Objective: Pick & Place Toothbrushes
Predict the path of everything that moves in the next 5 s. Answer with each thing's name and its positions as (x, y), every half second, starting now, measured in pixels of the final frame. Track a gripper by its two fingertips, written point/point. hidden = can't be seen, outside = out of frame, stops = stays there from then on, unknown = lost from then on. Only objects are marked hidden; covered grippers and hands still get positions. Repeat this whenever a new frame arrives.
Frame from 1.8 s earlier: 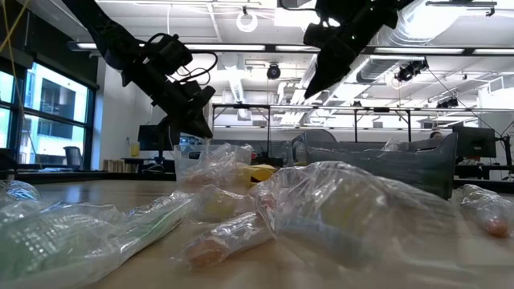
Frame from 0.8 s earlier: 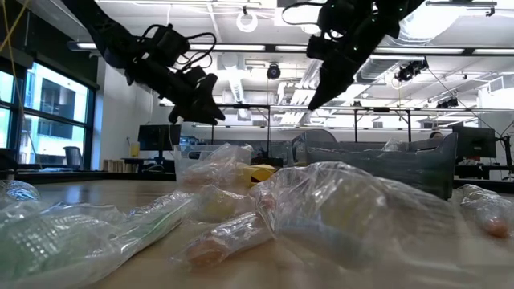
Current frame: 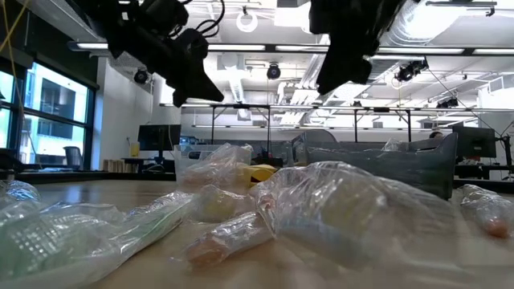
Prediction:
wrapped orange toothbrush: (482, 210) (482, 210) (482, 210) (482, 210) (483, 211) (486, 207) (481, 172) (426, 96) (324, 42) (277, 42) (272, 49)
robot's left gripper: (222, 99)/(222, 98) (221, 87)/(221, 87) (216, 82)/(216, 82) (215, 85)/(215, 85) (209, 97)/(209, 97) (207, 99)/(207, 99) (207, 99)/(207, 98) (214, 91)/(214, 91) (245, 46)/(245, 46) (246, 35)/(246, 35) (244, 45)/(244, 45)
robot's right gripper: (319, 85)/(320, 92) (363, 65)/(370, 78) (425, 120)/(443, 130) (464, 151)/(492, 162) (472, 214)/(507, 222) outside outside outside (317, 41)/(317, 42) (284, 57)/(284, 57) (277, 63)/(278, 63)

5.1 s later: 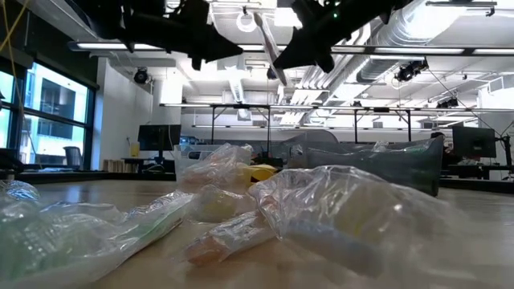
wrapped orange toothbrush: (271, 50) (275, 55) (276, 58) (275, 56) (273, 52) (259, 50) (252, 54) (249, 55) (246, 59) (241, 70) (235, 82)
robot's left gripper: (242, 50)/(242, 50) (239, 58)/(240, 57) (238, 59)/(241, 55) (239, 57)/(242, 52) (247, 54)/(250, 49) (248, 51)/(250, 45) (249, 49)/(251, 43) (249, 48)/(251, 42) (250, 47)/(250, 46) (249, 51)/(250, 50) (243, 62)/(243, 62)
robot's right gripper: (277, 65)/(277, 65) (283, 75)/(284, 76) (283, 74)/(283, 75) (281, 72)/(282, 72) (281, 71)/(281, 71) (263, 69)/(263, 70) (256, 71)/(257, 72) (251, 76)/(251, 77) (251, 76)/(251, 77) (251, 76)/(252, 77) (273, 81)/(275, 85)

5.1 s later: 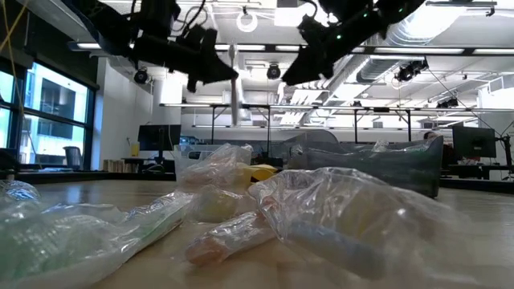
wrapped orange toothbrush: (234, 84) (216, 112) (206, 146) (206, 164) stops
robot's left gripper: (238, 75)/(238, 74) (214, 116)/(215, 115) (207, 128)/(217, 121) (219, 113)/(228, 103) (237, 78)/(238, 74) (240, 62)/(240, 62) (228, 50)/(228, 50) (170, 24)/(170, 24) (64, 111)/(64, 111) (55, 153)/(30, 147) (31, 207)/outside
robot's right gripper: (283, 80)/(287, 84) (295, 84)/(301, 87) (295, 84)/(301, 87) (296, 86)/(303, 89) (298, 83)/(300, 91) (293, 63)/(292, 68) (302, 33)/(301, 35) (322, 6)/(321, 8) outside (333, 29)/(332, 31) (330, 41)/(329, 43)

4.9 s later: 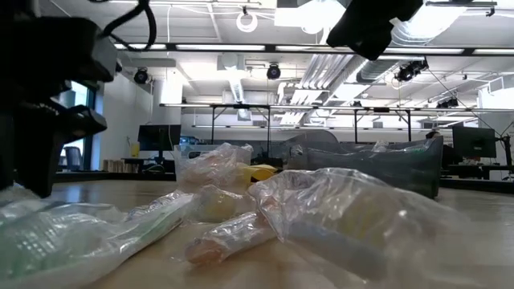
wrapped green toothbrush: (36, 214) (55, 207) (118, 180) (204, 110) (271, 62) (307, 81) (342, 99) (351, 129) (353, 153) stops
wrapped orange toothbrush with yellow bristles: (337, 222) (337, 229) (338, 234) (341, 235) (343, 235) (346, 235) (348, 235) (349, 235) stops
wrapped toothbrush with green bristles: (88, 237) (110, 232) (124, 230) stops
robot's left gripper: (35, 197)/outside (48, 210)/(33, 212) (83, 194)/(82, 194) (172, 123)/(172, 122) (260, 68)/(260, 67) (309, 71)/(309, 71) (339, 101)/(339, 101) (332, 138)/(336, 136) (331, 128)/(343, 119) (313, 84)/(322, 75) (302, 66)/(303, 64)
robot's right gripper: (330, 41)/(329, 42) (331, 41)/(330, 43) (339, 41)/(338, 42) (373, 57)/(372, 57) (379, 56)/(378, 57) (396, 28)/(395, 29) (390, 30)/(388, 31) (383, 32)/(382, 33) (386, 35)/(385, 36) (389, 38)/(388, 39) (389, 38)/(388, 39)

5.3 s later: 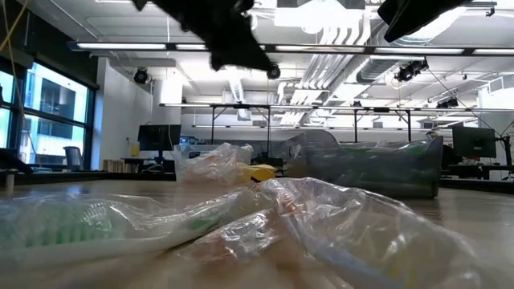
wrapped orange toothbrush with yellow bristles: (355, 235) (361, 235) (368, 236) (371, 236) (371, 236) (371, 236) (371, 236) (371, 236) (371, 236) (376, 236) (376, 236)
robot's left gripper: (275, 68)/(275, 68) (201, 66)/(201, 66) (112, 21)/(112, 21) (100, 29)/(99, 28) (98, 32)/(98, 32) (104, 42)/(104, 42) (105, 49)/(104, 49) stops
robot's right gripper: (389, 38)/(388, 39) (372, 21)/(371, 22) (313, 2)/(313, 2) (250, 15)/(250, 15) (273, 77)/(273, 77) (342, 115)/(342, 115) (330, 139)/(331, 139) (309, 129)/(319, 135) (287, 159)/(334, 183) (310, 233)/(351, 245) (336, 250)/(351, 253)

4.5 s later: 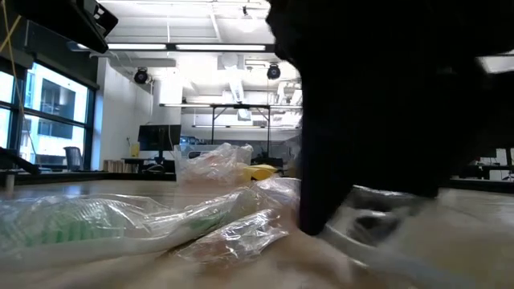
wrapped orange toothbrush with yellow bristles: (376, 236) (376, 236) (371, 201) (356, 51) (365, 16) hidden (283, 44) (277, 46) (267, 50) (262, 59) (256, 68)
robot's left gripper: (105, 49)/(105, 48) (105, 48)/(105, 48) (105, 49)/(105, 48) (105, 49)/(105, 49) (109, 49)/(109, 49) (156, 28)/(156, 28) (181, 68)/(182, 68) (212, 85)/(212, 85) (229, 92)/(229, 92) (231, 93)/(231, 93) (234, 87)/(234, 87)
robot's right gripper: (310, 233)/(351, 245) (336, 250)/(351, 253) (327, 224)/(329, 224) (321, 82)/(322, 83) (356, 20)/(356, 20) (335, 10)/(335, 10) (312, 49)/(312, 49) (292, 63)/(292, 63) (273, 55)/(273, 55) (265, 102)/(266, 103) (256, 81)/(257, 82)

